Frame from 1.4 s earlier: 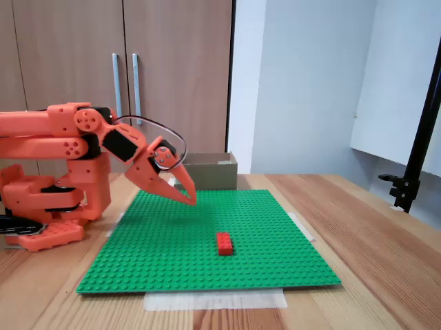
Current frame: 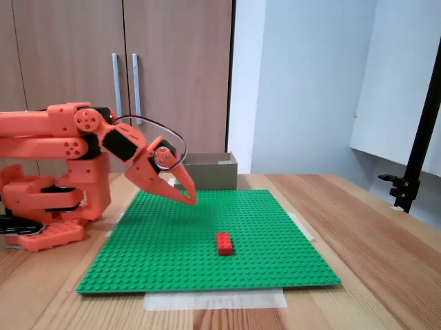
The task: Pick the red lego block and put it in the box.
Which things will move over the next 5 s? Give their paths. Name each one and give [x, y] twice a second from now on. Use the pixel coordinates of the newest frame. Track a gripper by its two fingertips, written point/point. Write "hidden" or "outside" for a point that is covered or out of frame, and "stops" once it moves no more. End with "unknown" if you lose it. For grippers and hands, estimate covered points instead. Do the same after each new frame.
gripper: [184, 225]/[184, 225] [184, 225]/[184, 225] [184, 225]/[184, 225] [184, 225]/[184, 225] [184, 225]/[184, 225] [184, 225]/[184, 225] [184, 225]/[184, 225] [188, 219]/[188, 219] [200, 191]/[200, 191] [221, 175]/[221, 175] [221, 184]/[221, 184]

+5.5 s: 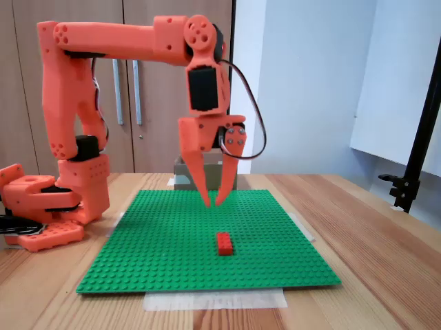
gripper: [214, 208]/[220, 208] [212, 228]/[236, 228] [211, 239]/[243, 238] [211, 244]/[242, 243] [211, 246]/[243, 246] [214, 248]/[245, 248] [215, 247]/[241, 247] [216, 247]/[238, 247] [217, 247]/[234, 247] [217, 247]/[231, 246] [218, 247]/[229, 246]

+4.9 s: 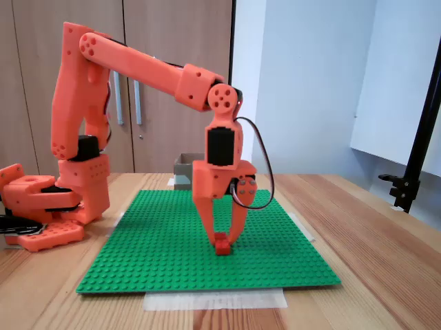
red lego block: [222, 243] [228, 207] [235, 171] [234, 146] [222, 139] [209, 132] [204, 136] [205, 146] [207, 150] stops
gripper: [218, 247]/[229, 246] [222, 236]/[234, 236] [237, 193]/[248, 192] [228, 137]/[236, 134] [202, 127]/[207, 124] [199, 129]/[204, 126] [201, 142]/[207, 139] [202, 149]/[207, 147] [204, 155]/[209, 153] stops

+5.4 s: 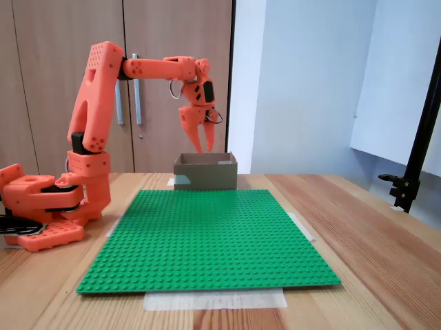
gripper: [203, 156]/[210, 153] [201, 156]/[208, 153] [198, 137]/[199, 137] [206, 125]/[206, 125] [215, 138]/[215, 138] [211, 155]/[211, 155] [202, 182]/[203, 182] [193, 200]/[193, 200] [187, 213]/[187, 213] [180, 226]/[180, 226] [181, 226]/[181, 226]

